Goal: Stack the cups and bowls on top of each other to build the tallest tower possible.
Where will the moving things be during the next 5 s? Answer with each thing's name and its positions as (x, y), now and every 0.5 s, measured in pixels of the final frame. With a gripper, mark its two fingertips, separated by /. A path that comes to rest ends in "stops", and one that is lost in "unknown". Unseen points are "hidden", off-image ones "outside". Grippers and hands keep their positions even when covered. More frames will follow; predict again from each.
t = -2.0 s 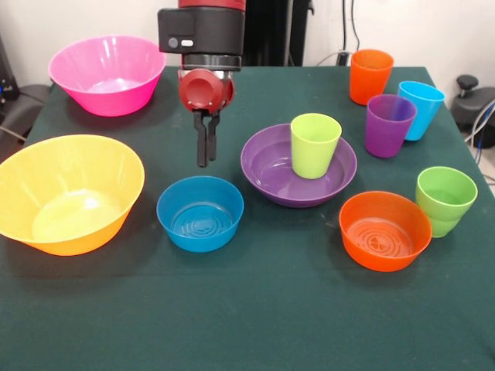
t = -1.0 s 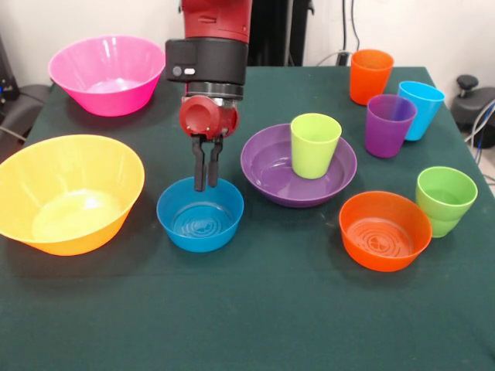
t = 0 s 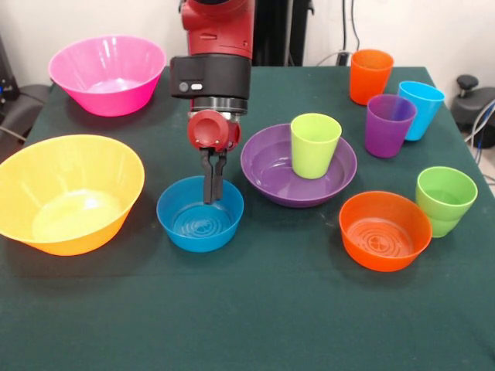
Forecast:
gripper: (219, 197)/(213, 200) (218, 178)/(216, 182) (220, 162)/(222, 168) (209, 159)/(211, 166) (195, 159)/(197, 167) (187, 159)/(188, 167) (187, 162)/(187, 170) (189, 171)/(187, 177) stops

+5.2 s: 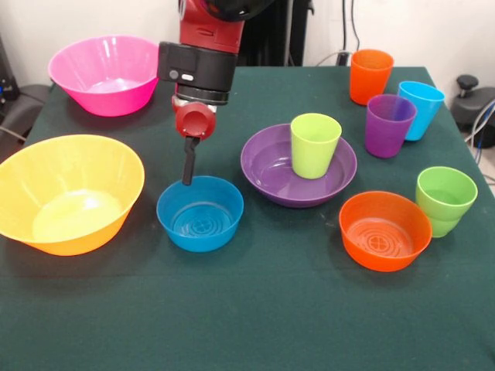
blue bowl: (200, 213) (198, 210) (199, 213) (199, 213) (199, 213) (207, 208) (208, 207) (193, 189) (167, 159) (162, 111) (194, 45)
gripper: (190, 172)/(189, 179) (189, 172)/(188, 180) (198, 182)/(195, 188) (222, 193)/(218, 197) (225, 194)/(220, 198) (221, 196)/(221, 196) (220, 196)/(220, 196) (210, 187)/(210, 187) (185, 157)/(185, 157) (176, 104)/(176, 104) (202, 40)/(202, 40)

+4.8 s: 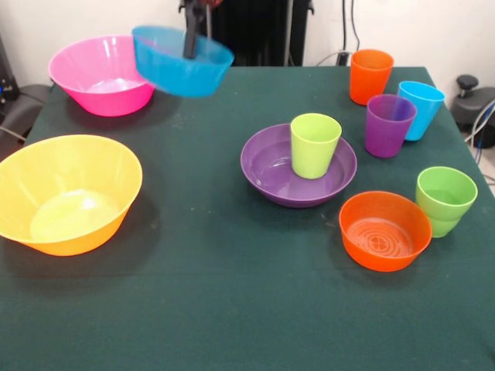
blue bowl: (182, 60) (223, 10) (253, 0) (253, 0) (248, 0) (243, 4) (231, 12) (219, 21) (223, 29) (244, 38) (254, 42)
gripper: (194, 54)/(194, 54) outside outside outside outside outside (261, 10)/(261, 10) (249, 21)/(249, 21) (249, 29)/(249, 29) (275, 40)/(275, 40) (284, 42)/(284, 42)

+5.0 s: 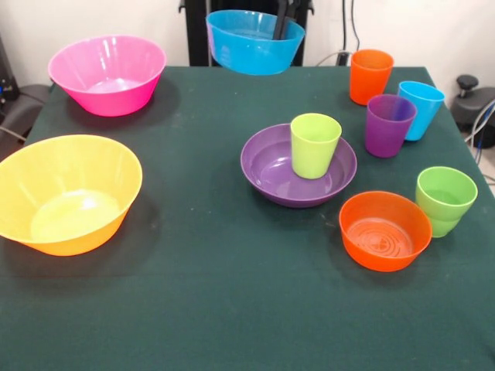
blue bowl: (254, 42) (273, 50) (281, 59) (285, 70) (297, 77) (307, 78) (309, 80) (310, 88) (312, 87) (319, 82) (322, 81)
gripper: (284, 42)/(284, 42) (299, 50)/(299, 50) (312, 62)/(312, 62) (314, 70)/(314, 70) (327, 78)/(327, 78) (337, 77)/(337, 77) (340, 82)/(340, 82) (340, 91)/(340, 91) (345, 88)/(345, 88) (352, 83)/(352, 83) (353, 81)/(353, 81)

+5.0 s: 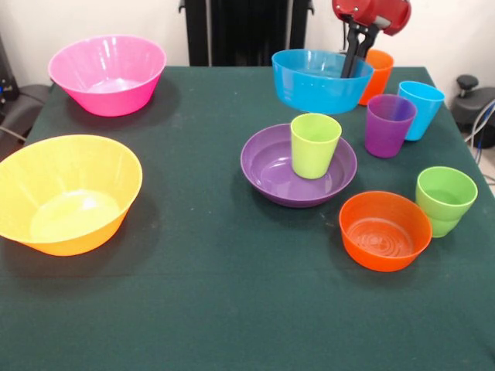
blue bowl: (322, 80) (326, 83) (323, 90) (308, 97) (302, 100) (302, 100) (306, 99) (324, 89) stops
gripper: (353, 81)/(353, 81) (356, 81)/(356, 81) (359, 86)/(359, 86) (336, 95)/(336, 95) (328, 99)/(328, 99) (328, 99)/(328, 99) (331, 98)/(331, 98) (350, 89)/(350, 89) stops

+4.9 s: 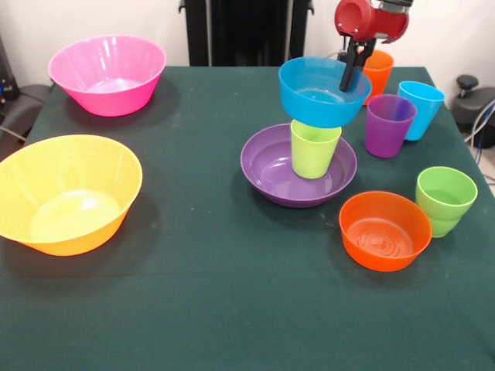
blue bowl: (325, 91) (325, 92) (321, 97) (310, 102) (309, 104) (312, 104) (317, 102) (321, 100) stops
gripper: (351, 87)/(351, 87) (352, 88)/(352, 88) (348, 92)/(348, 92) (336, 98)/(336, 98) (334, 100)/(334, 100) (335, 101)/(335, 101) (340, 99)/(340, 99) (347, 96)/(347, 96) stops

